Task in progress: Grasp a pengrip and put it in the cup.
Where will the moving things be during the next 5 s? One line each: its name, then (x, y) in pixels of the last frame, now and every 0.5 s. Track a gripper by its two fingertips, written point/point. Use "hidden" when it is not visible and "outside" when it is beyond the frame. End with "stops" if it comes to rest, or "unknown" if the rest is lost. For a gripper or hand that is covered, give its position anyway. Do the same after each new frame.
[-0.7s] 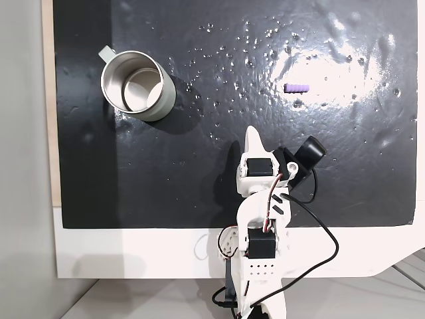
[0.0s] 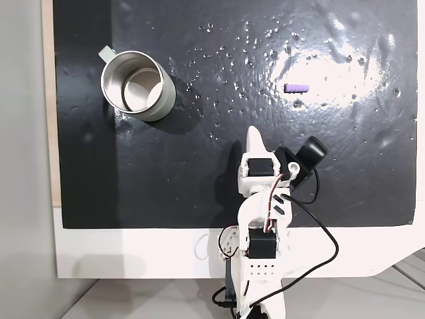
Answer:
purple pen grip: (297, 88) (297, 88) (297, 88) (297, 88) (297, 88) (297, 88) (297, 91) (301, 94) (308, 94) hidden hidden
gripper: (268, 124)/(268, 124) (287, 120)/(286, 120) (312, 102)/(286, 101) (311, 95)/(288, 97) (311, 87)/(290, 89) (314, 85)/(294, 86) (306, 85)/(298, 87) (308, 86)/(307, 86) (324, 82)/(323, 82) (244, 71)/(243, 71) (172, 65)/(171, 66)

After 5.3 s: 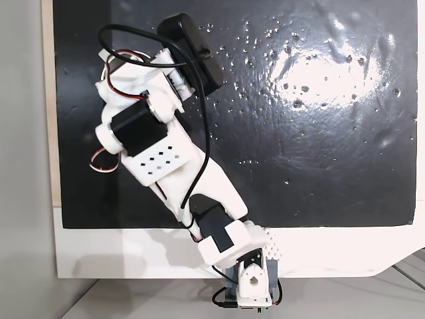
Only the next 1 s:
gripper: (139, 70)/(139, 70) (134, 67)/(120, 78) (137, 66)/(106, 88)

